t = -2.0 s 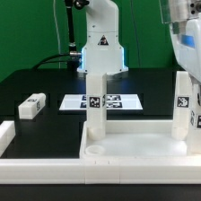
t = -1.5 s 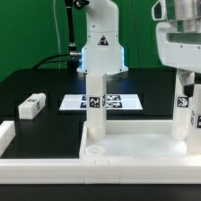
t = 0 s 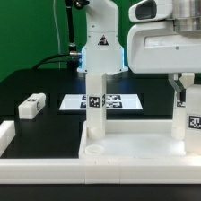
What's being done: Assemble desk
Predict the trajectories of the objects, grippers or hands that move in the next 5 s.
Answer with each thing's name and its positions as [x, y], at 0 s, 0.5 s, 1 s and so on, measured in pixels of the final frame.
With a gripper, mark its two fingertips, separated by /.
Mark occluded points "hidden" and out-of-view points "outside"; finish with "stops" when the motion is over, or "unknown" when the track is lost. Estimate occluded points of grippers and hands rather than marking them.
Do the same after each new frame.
white desk leg: [196, 120] [199, 120] [199, 121] [199, 121] [199, 121] [199, 121] [198, 120] [197, 120] stops
gripper: [189, 101]/outside [196, 100]/outside outside [186, 101]/outside [183, 108]/outside [192, 107]/outside [195, 104]/outside [198, 105]/outside outside [193, 96]/outside [181, 83]/[193, 91]

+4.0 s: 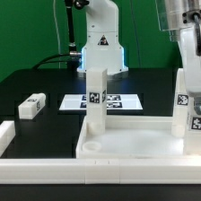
gripper: outside [193, 96]/outside [181, 83]/[193, 91] [153, 74]/[169, 78] [122, 65]/[148, 62] [62, 72]/[95, 67] [52, 75]/[86, 69] [19, 87]/[49, 84] [16, 93]/[44, 91] [13, 99]/[40, 97] [15, 110]/[40, 109]

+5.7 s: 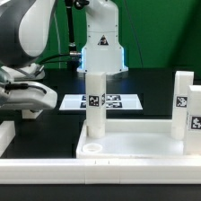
white desk leg: [35, 106] [35, 105] [33, 88] [32, 63] [35, 70] [51, 77] [71, 83] [87, 88] [88, 96] [90, 103] [91, 110]
gripper: [22, 110]/[34, 110] [22, 110]/[33, 110] [19, 76]/[33, 74] [18, 58]/[33, 57] [13, 45]/[31, 44] [55, 13]/[75, 11] [59, 22]/[79, 19] [76, 57]/[95, 55] [73, 62]/[92, 62] [75, 69]/[95, 68] [82, 76]/[102, 76]

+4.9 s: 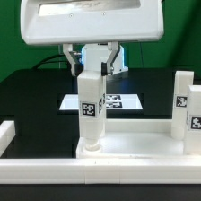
white desk leg: [91, 109] [92, 113] [92, 114] stops
gripper: [82, 75]/[101, 75] [83, 81]/[103, 81] [85, 83]/[105, 83] [83, 82]/[103, 82] [80, 82]/[105, 83] [71, 82]/[114, 84] [69, 71]/[114, 70] [75, 80]/[118, 79] [70, 92]/[113, 93] [81, 92]/[101, 95] [79, 94]/[90, 99]

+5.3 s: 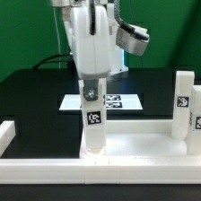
gripper: [87, 93]/[90, 99] [96, 92]/[94, 97] [87, 90]/[102, 102] [82, 92]/[109, 101] [76, 94]/[117, 97] [88, 95]/[105, 97] [92, 95]/[97, 99] [101, 96]/[99, 100] [94, 95]/[112, 101] [84, 94]/[118, 97] [87, 94]/[111, 96]

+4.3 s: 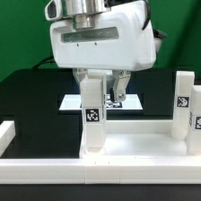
gripper: [90, 96]/[114, 101] [81, 93]/[118, 96] [93, 94]/[106, 96] [104, 96]/[103, 101] [100, 96]/[103, 103] [84, 96]/[108, 102] [79, 96]/[114, 95] [85, 95]/[102, 97] [96, 96]/[97, 100] [90, 95]/[101, 102] [79, 99]/[110, 101]

